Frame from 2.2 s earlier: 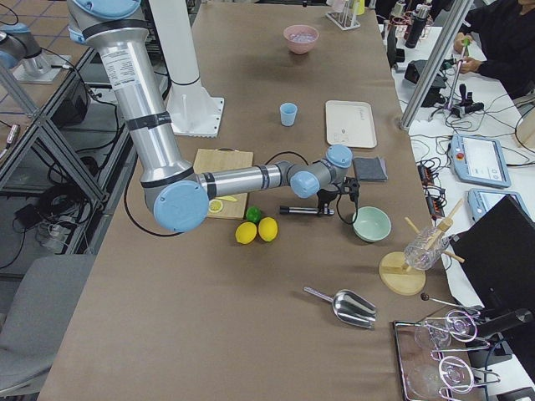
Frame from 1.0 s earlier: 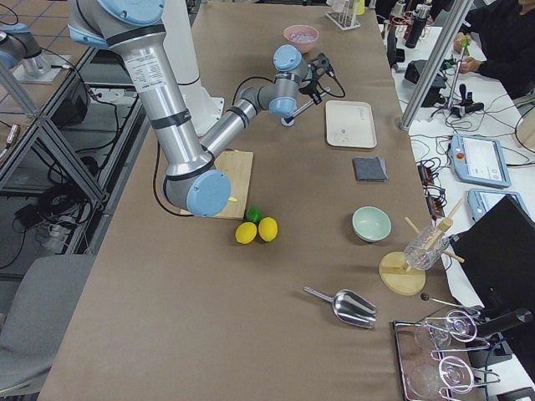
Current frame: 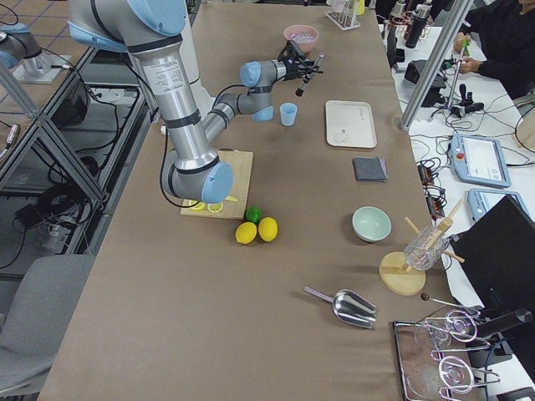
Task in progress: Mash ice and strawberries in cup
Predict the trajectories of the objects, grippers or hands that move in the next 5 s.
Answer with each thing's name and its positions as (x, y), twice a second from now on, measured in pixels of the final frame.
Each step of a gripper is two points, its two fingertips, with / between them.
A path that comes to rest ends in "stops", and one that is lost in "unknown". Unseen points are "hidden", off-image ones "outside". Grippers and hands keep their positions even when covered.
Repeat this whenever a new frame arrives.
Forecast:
steel muddler with black tip: (310, 74) (304, 83) (298, 90) (297, 90) (297, 88) (298, 78) (298, 84) (298, 89) (298, 95) (306, 112) (314, 129)
robot's right gripper: (315, 65)/(319, 69) (310, 71)/(313, 76) (303, 81)/(306, 86) (300, 83)/(303, 88) (302, 77)/(305, 81) (303, 72)/(306, 76) (302, 83)/(305, 87) (301, 85)/(304, 89) (302, 81)/(305, 85) (319, 72)/(323, 76) (331, 106)/(334, 111)

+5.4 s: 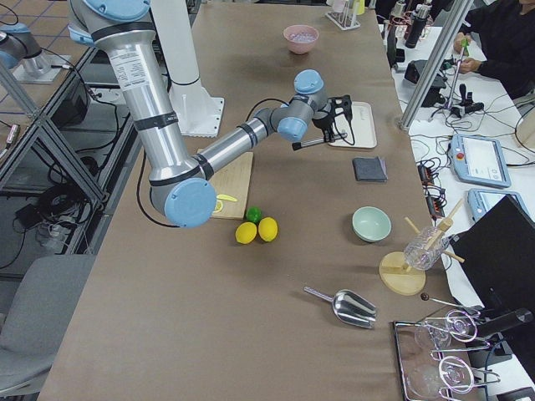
steel muddler with black tip: (319, 141) (314, 166) (308, 190) (304, 209) (304, 212) hidden hidden hidden hidden hidden hidden
robot's left gripper: outside/(297, 4) outside/(296, 3) outside/(296, 3) outside/(297, 3) outside/(298, 3) outside/(300, 3) outside/(308, 1) outside outside outside outside
robot's right gripper: (332, 140)/(332, 146) (324, 184)/(324, 189) (319, 204)/(319, 209) (317, 209)/(318, 214) (319, 206)/(320, 219) (330, 210)/(331, 232) (317, 243)/(319, 271) (298, 262)/(301, 293) (297, 263)/(300, 294) (295, 264)/(298, 295) (285, 270)/(291, 301)

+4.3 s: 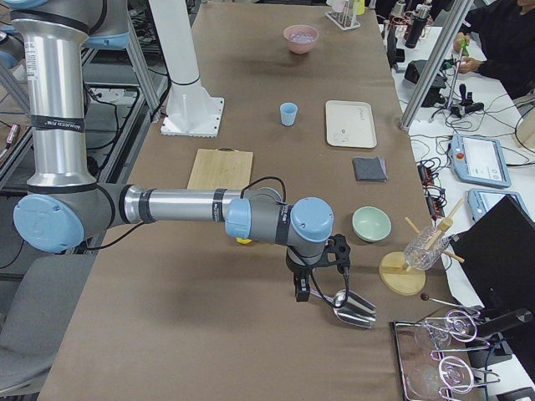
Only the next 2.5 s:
robot's right gripper: (296, 263)/(299, 294) (291, 266)/(296, 298) (283, 271)/(289, 303) stops

